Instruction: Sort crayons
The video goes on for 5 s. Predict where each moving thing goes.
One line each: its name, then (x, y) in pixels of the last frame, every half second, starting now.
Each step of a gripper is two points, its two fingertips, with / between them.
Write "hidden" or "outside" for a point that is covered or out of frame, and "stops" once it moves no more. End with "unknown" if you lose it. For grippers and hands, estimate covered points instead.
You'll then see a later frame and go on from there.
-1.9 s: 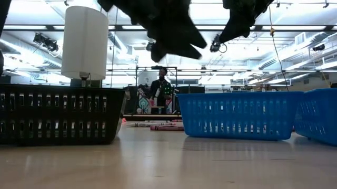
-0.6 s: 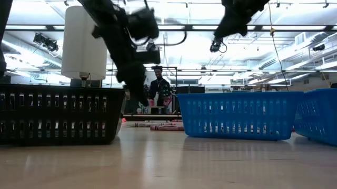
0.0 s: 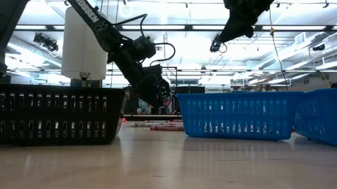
grey crayon: (157, 122) (157, 122) (157, 122) (157, 122) (160, 118) (178, 99) (217, 83) hidden hidden hidden hidden
robot's left gripper: (158, 107)/(160, 107) (157, 116)/(158, 116) (165, 112)/(166, 112) (156, 121)/(156, 121) (150, 124)/(150, 124) (178, 93)/(178, 92) (207, 86)/(207, 85) (224, 101)/(227, 95) (207, 75)/(210, 70) (201, 77)/(203, 72) (189, 75)/(191, 72)
robot's right gripper: (219, 39)/(221, 43) (216, 42)/(217, 46) (215, 41)/(217, 45) (215, 40)/(217, 44) (215, 39)/(217, 44) (223, 46)/(225, 48) (225, 59)/(228, 60) (225, 59)/(228, 61) (220, 54)/(222, 56) (220, 54)/(222, 56) (217, 71)/(218, 73)

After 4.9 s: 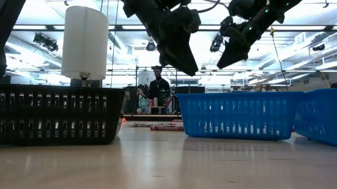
robot's left gripper: (193, 74)/(196, 71) (178, 76)/(180, 72) (171, 78)/(175, 74) (167, 80)/(172, 75) stops
robot's right gripper: (217, 68)/(219, 69) (213, 79)/(215, 80) (216, 93)/(218, 94) (228, 113)/(230, 113) (232, 118)/(232, 118) (237, 123)/(236, 123) (235, 123)/(235, 124) (237, 125)/(237, 125) (232, 120)/(232, 120) (230, 114)/(230, 114) (236, 123)/(236, 123)

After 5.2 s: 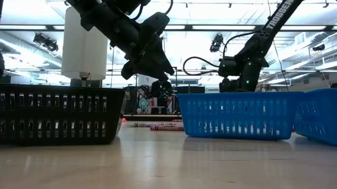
dark grey crayon: hidden hidden hidden hidden hidden hidden hidden hidden (292, 57) (313, 61) hidden
robot's left gripper: (168, 79)/(173, 73) (168, 79)/(173, 73) (168, 79)/(173, 73) (168, 79)/(173, 73) (167, 79)/(173, 73) (167, 79)/(173, 74) (165, 82)/(170, 77) (154, 91)/(157, 88) (154, 90)/(154, 88) (151, 93)/(150, 91) (151, 92)/(151, 90)
robot's right gripper: (235, 123)/(235, 123) (229, 115)/(229, 116) (217, 112)/(217, 112) (222, 126)/(222, 125) (225, 126)/(225, 126) (221, 118)/(220, 118) (232, 105)/(232, 106) (250, 88)/(251, 89) (268, 66)/(269, 68) (305, 92)/(305, 94) (314, 81)/(312, 89)

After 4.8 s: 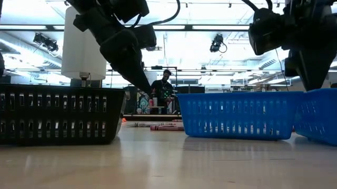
robot's left gripper: (151, 93)/(150, 91) (151, 92)/(152, 89) (156, 88)/(158, 84) (160, 85)/(165, 79) (160, 85)/(165, 79) (160, 83)/(165, 76) (162, 79)/(165, 73) (164, 77)/(169, 73) (180, 59)/(186, 52) (185, 51)/(191, 42) (186, 48)/(190, 43)
robot's right gripper: (318, 87)/(316, 93) (291, 82)/(287, 85) (292, 115)/(286, 115) (274, 119)/(268, 119) (276, 124)/(270, 123) (279, 132)/(273, 131) (275, 131)/(275, 131) (249, 109)/(249, 109) (210, 62)/(209, 63) (202, 54)/(201, 55) (201, 54)/(201, 54)

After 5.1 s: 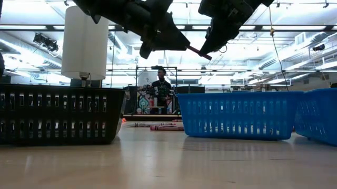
red crayon: (196, 51) (193, 57) (159, 53) (121, 39) hidden hidden hidden hidden hidden hidden hidden
robot's left gripper: (187, 47)/(189, 44) (187, 49)/(188, 47) (154, 45)/(155, 43) (58, 20)/(58, 16) outside outside outside (61, 69)/(63, 63) (108, 95)/(110, 94) (130, 99)/(133, 98) (146, 111)/(150, 111)
robot's right gripper: (201, 54)/(201, 54) (201, 53)/(200, 55) (211, 64)/(209, 66) (208, 68)/(208, 70) (197, 60)/(197, 63) (197, 60)/(197, 62) (197, 60)/(197, 63) (196, 59)/(196, 62) (192, 55)/(193, 58) (198, 61)/(200, 65) (198, 61)/(200, 64)

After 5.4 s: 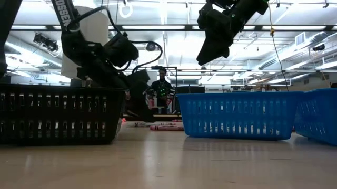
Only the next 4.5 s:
pink crayon: (141, 123) (141, 123) (141, 123) (141, 123) (141, 123) (140, 124) (141, 118) (143, 72) (116, 42) (56, 58)
robot's left gripper: (151, 123)/(154, 122) (148, 125)/(151, 124) (147, 127)/(148, 126) (152, 122)/(152, 122) (146, 128)/(146, 127) (143, 130)/(143, 130) (145, 114)/(145, 114) (149, 64)/(149, 64) (123, 44)/(123, 42) (68, 62)/(68, 59)

